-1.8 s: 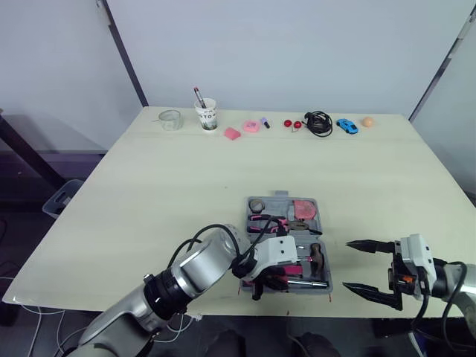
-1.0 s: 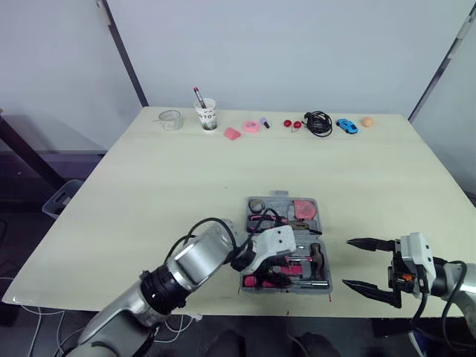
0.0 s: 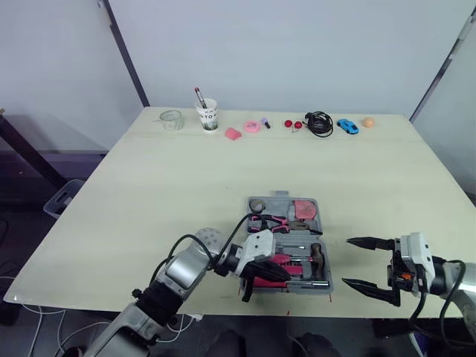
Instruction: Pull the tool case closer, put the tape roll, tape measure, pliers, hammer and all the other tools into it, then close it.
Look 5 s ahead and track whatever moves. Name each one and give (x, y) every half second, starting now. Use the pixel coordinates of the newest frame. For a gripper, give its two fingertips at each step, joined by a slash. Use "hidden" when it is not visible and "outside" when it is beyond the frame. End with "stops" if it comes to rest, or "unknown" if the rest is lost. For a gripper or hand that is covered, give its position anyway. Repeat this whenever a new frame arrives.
left gripper: (291, 279)/(289, 276) (289, 283)/(288, 280) (280, 274)/(279, 271) (242, 221)/(240, 218) (181, 261)/(158, 247) (174, 266)/(150, 253) (202, 254)/(189, 243) (226, 245)/(222, 236) (236, 244)/(233, 238) (244, 241)/(242, 239) (248, 238)/(246, 237)
right gripper: (341, 279)/(346, 241) (341, 278)/(346, 240) (342, 274)/(348, 238) (346, 254)/(361, 229) (379, 283)/(399, 264) (393, 291)/(414, 273) (364, 261)/(374, 251) (338, 238)/(339, 235) (322, 238)/(324, 236) (313, 239)/(315, 237) (313, 240)/(315, 238)

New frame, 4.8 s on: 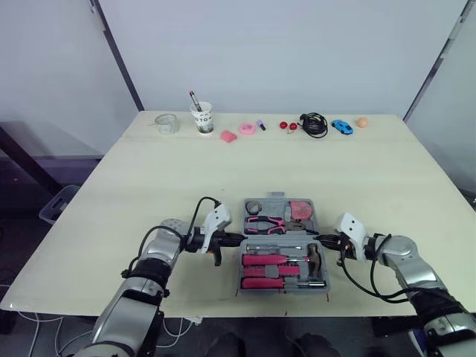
grey tool case: (284, 246) (282, 249) (283, 260) (282, 261) (282, 262) (282, 262) (282, 262) (282, 261) (281, 260) (283, 268) (283, 278)
black tape roll: (257, 206) (255, 208) (254, 217) (253, 218) (252, 218) (252, 218) (252, 218) (252, 217) (250, 218) (248, 237) hidden
pink tape measure: (303, 210) (303, 212) (303, 220) (302, 221) (302, 222) (302, 222) (302, 222) (302, 220) (303, 221) (314, 238) hidden
pink and black pliers: (278, 225) (276, 227) (275, 237) (275, 237) (274, 238) (274, 238) (274, 238) (274, 237) (273, 237) (273, 243) hidden
pink-handled hammer: (286, 259) (283, 262) (283, 274) (283, 275) (283, 275) (283, 275) (283, 275) (283, 275) (283, 275) (283, 275) hidden
pink-handled screwdriver: (284, 283) (280, 286) (283, 300) (282, 302) (281, 303) (281, 303) (281, 303) (281, 303) (281, 303) (281, 303) hidden
clear tester screwdriver: (275, 248) (274, 249) (274, 260) (273, 261) (272, 262) (272, 262) (272, 262) (272, 262) (272, 262) (272, 262) hidden
left gripper: (248, 238)/(245, 237) (248, 239)/(246, 237) (248, 251)/(245, 248) (247, 251)/(245, 250) (244, 254)/(243, 252) (240, 257)/(239, 254) (249, 269)/(247, 266) (262, 290)/(260, 286) (260, 292)/(259, 287) (242, 300)/(240, 297) (199, 284)/(195, 273)
right gripper: (312, 239)/(315, 237) (313, 242)/(315, 240) (315, 252)/(317, 251) (314, 253)/(316, 251) (316, 252)/(318, 250) (322, 243)/(329, 235) (316, 229)/(326, 222) (302, 221)/(306, 221) (295, 219)/(299, 220) (306, 227)/(300, 221) (340, 266)/(346, 244)

